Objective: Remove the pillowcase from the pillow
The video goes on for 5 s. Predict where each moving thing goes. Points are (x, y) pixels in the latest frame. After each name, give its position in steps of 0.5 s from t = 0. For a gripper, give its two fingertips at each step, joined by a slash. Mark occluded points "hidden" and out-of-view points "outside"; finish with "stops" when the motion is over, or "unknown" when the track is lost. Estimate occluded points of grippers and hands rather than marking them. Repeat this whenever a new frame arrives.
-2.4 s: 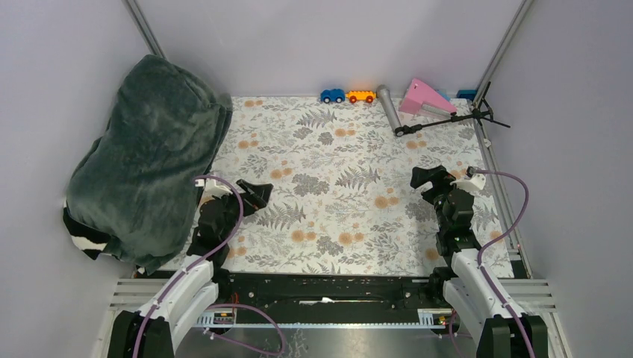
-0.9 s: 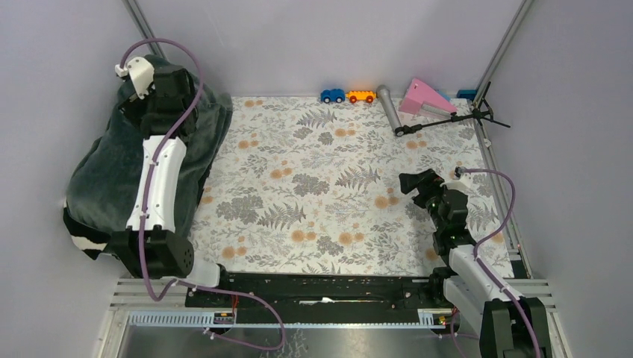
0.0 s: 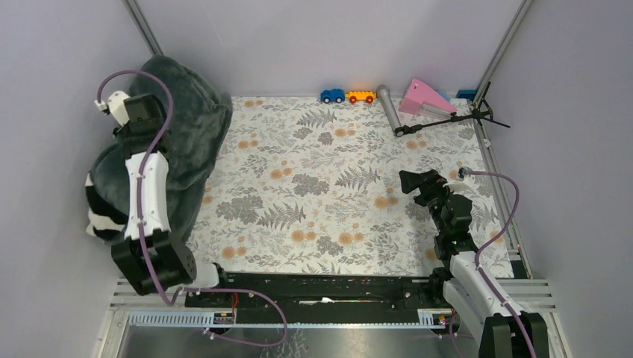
grey and zebra-striped pillowcase: (161, 160) (219, 175) (280, 194) (318, 206) (318, 206) (330, 207) (343, 208) (346, 208) (344, 199) (332, 188) (327, 188)
robot's left gripper: (152, 139)/(152, 139) (281, 148)/(282, 148) (340, 196)/(364, 216) (275, 173)/(305, 176) (252, 203)/(278, 194) (288, 212)/(309, 207) (298, 206)/(321, 206) (293, 233)/(313, 232) (306, 247)/(322, 241) (259, 201)/(273, 185) (263, 197)/(280, 185)
robot's right gripper: (401, 171)/(417, 180) (400, 174)/(417, 184) (401, 174)/(419, 184) (400, 173)/(419, 183) (396, 172)/(415, 182) (364, 175)/(385, 179) (384, 170)/(406, 178) (403, 177)/(428, 189) (387, 189)/(412, 198) (336, 220)/(361, 214) (387, 173)/(413, 181)

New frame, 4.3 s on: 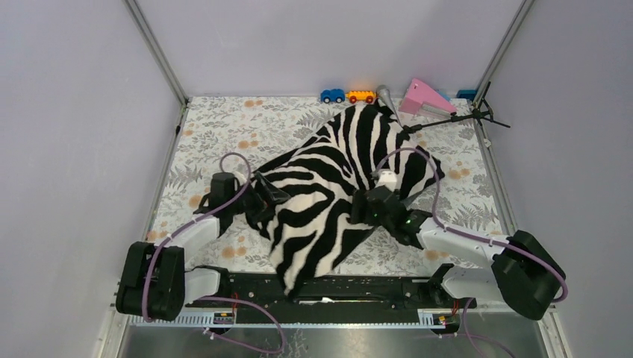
grey and zebra-striped pillowcase: (334, 188) (329, 188) (324, 187) (317, 181) (312, 179) (308, 176) (298, 177) (291, 178) (291, 178) (291, 175) (290, 170)
robot's left gripper: (276, 211)/(289, 196) (239, 187)/(257, 172) (290, 223)/(312, 219) (257, 205)/(277, 190) (268, 191)/(291, 180) (310, 231)/(333, 232) (253, 219)/(275, 205) (270, 202)/(294, 195) (233, 211)/(255, 194) (230, 215)/(250, 196) (233, 227)/(249, 204)
robot's right gripper: (350, 212)/(376, 211) (353, 197)/(381, 194) (379, 181)/(404, 189) (336, 211)/(361, 207) (360, 200)/(387, 199) (366, 199)/(392, 201) (326, 228)/(347, 218) (363, 196)/(388, 197) (341, 237)/(363, 228) (348, 219)/(348, 219) (363, 210)/(363, 210)

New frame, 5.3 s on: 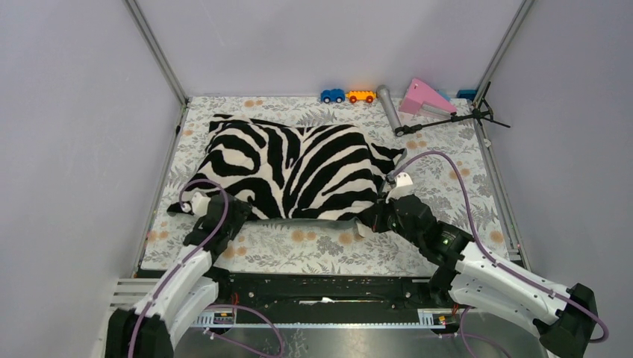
grey and zebra-striped pillowcase: (290, 170) (281, 177) (284, 182) (304, 170) (311, 162) (311, 162) (311, 162) (309, 163) (304, 165) stops
robot's left gripper: (238, 222)/(247, 205) (231, 176)/(231, 175) (217, 117)/(217, 117) (254, 136)/(278, 120) (301, 153)/(328, 149) (271, 177)/(274, 175) (256, 173)/(259, 171) (274, 177)/(287, 171) (318, 178)/(336, 183) (345, 175)/(360, 181) (346, 180)/(346, 180)
robot's right gripper: (363, 212)/(363, 212) (371, 199)/(371, 199) (382, 128)/(382, 128) (374, 119)/(401, 125) (384, 166)/(411, 172) (386, 166)/(411, 172) (383, 172)/(406, 181) (352, 188)/(358, 189) (350, 183)/(374, 183) (387, 188)/(412, 197) (376, 191)/(402, 199)

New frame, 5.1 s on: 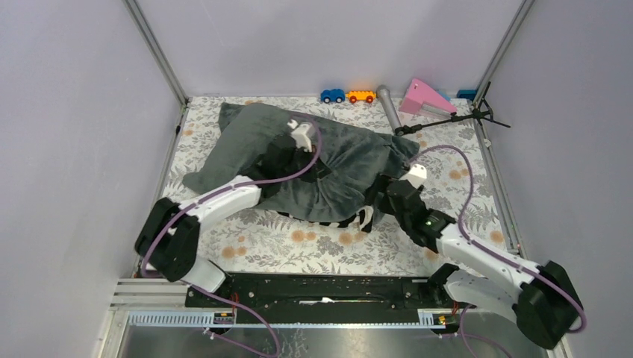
grey and zebra-striped pillowcase: (302, 165) (300, 166) (300, 167) (299, 167) (299, 167) (298, 167) (294, 171) (288, 179) stops
cream and yellow pillow: hidden hidden hidden (302, 166) (302, 166) (302, 166) (298, 169) (290, 177) stops
robot's left gripper: (333, 172)/(333, 172) (330, 175)/(330, 175) (320, 179)/(321, 179) (313, 178)/(313, 178) (318, 182)/(319, 182) (318, 181)/(319, 181) (295, 189)/(295, 189) (304, 222)/(304, 222) (283, 206)/(283, 206) (282, 188)/(282, 188) (317, 174)/(331, 176)
robot's right gripper: (367, 190)/(393, 197) (338, 177)/(361, 181) (359, 182)/(359, 182) (389, 192)/(389, 192) (362, 180)/(388, 181) (379, 190)/(385, 192) (361, 204)/(361, 204) (344, 216)/(344, 216) (360, 204)/(360, 204) (366, 204)/(367, 204) (365, 205)/(366, 205)

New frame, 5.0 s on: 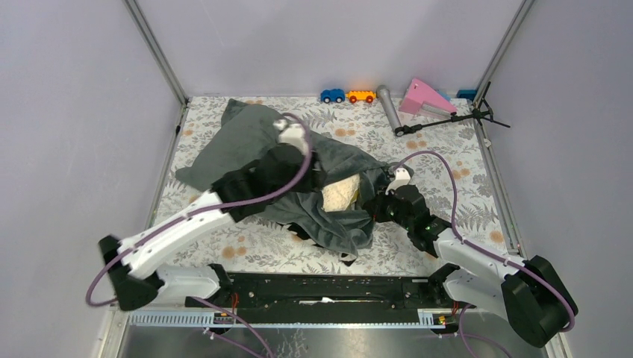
cream and yellow pillow: (293, 173) (293, 173) (293, 173) (291, 175) (287, 179) (292, 180) (297, 181) (300, 181) stops
robot's left gripper: (312, 173)/(326, 175) (344, 195)/(356, 200) (331, 189)/(354, 200) (335, 190)/(335, 190) (329, 200)/(329, 200) (323, 199)/(323, 199) (323, 196)/(323, 196) (342, 186)/(342, 186) (345, 187)/(345, 187) (343, 192)/(352, 196) (313, 213)/(327, 219)
robot's right gripper: (365, 205)/(366, 205) (370, 203)/(371, 203) (371, 204)/(371, 204) (370, 207)/(374, 207) (349, 195)/(362, 194) (378, 184)/(378, 185) (360, 191)/(366, 192) (363, 187)/(382, 188) (358, 176)/(369, 186) (356, 180)/(356, 180) (355, 182)/(355, 182)

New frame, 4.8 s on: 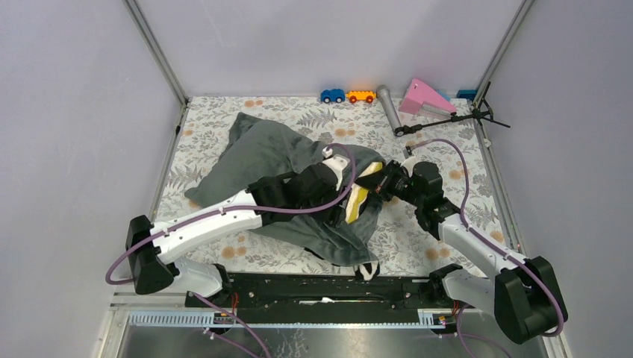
grey and zebra-striped pillowcase: (293, 189) (292, 186) (307, 179) (317, 175) (306, 171) (303, 170) (303, 169) (314, 163) (324, 155) (330, 152) (338, 156)
cream and yellow pillow: (302, 183) (302, 183) (317, 174) (325, 169) (316, 165) (313, 164) (313, 163) (324, 158) (336, 152) (344, 152) (351, 153)
robot's left gripper: (326, 206)/(344, 215) (311, 219)/(313, 219) (287, 210)/(288, 210) (297, 210)/(315, 213) (315, 235)/(337, 239) (318, 248)/(338, 245) (328, 240)/(329, 240) (305, 229)/(306, 228) (288, 211)/(289, 211) (276, 202)/(277, 201) (259, 193)/(277, 185)
robot's right gripper: (355, 181)/(356, 181) (358, 184)/(358, 184) (377, 172)/(377, 173) (367, 165)/(368, 165) (359, 159)/(360, 159) (360, 158)/(360, 159) (362, 158)/(363, 158) (373, 148)/(374, 148) (392, 153)/(393, 154) (394, 157)/(395, 157) (402, 145)/(402, 146)

